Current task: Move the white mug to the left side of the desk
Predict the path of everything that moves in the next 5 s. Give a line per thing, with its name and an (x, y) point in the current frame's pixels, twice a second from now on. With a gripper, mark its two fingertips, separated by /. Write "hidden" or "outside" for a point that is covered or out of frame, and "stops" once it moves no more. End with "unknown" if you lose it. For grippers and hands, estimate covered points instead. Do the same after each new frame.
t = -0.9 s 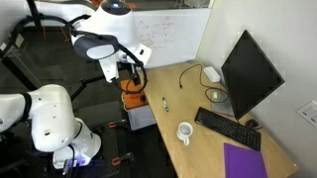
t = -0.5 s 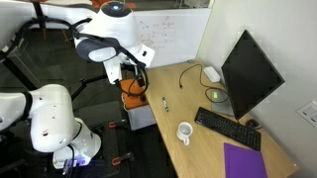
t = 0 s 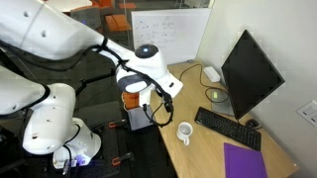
white mug: (184, 133) (184, 133) (184, 133) (184, 133) (184, 133) (184, 133) (184, 133) (184, 133) (185, 134) (187, 133) (188, 117)
gripper: (172, 109)/(170, 95) (183, 130)/(185, 116) (176, 123)/(180, 112) (178, 124)/(182, 113) (182, 124)/(187, 113) (185, 125)/(190, 115) (186, 130)/(191, 121) (186, 132)/(190, 125) (187, 132)/(188, 130) (188, 131)/(189, 130) (190, 116)/(191, 115)

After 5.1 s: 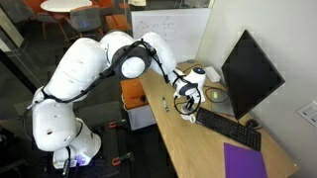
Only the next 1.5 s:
white mug: (188, 112) (185, 102) stops
gripper: (190, 110)/(190, 109) (186, 99)/(187, 98) (186, 100)/(186, 100) (188, 100)/(191, 95)

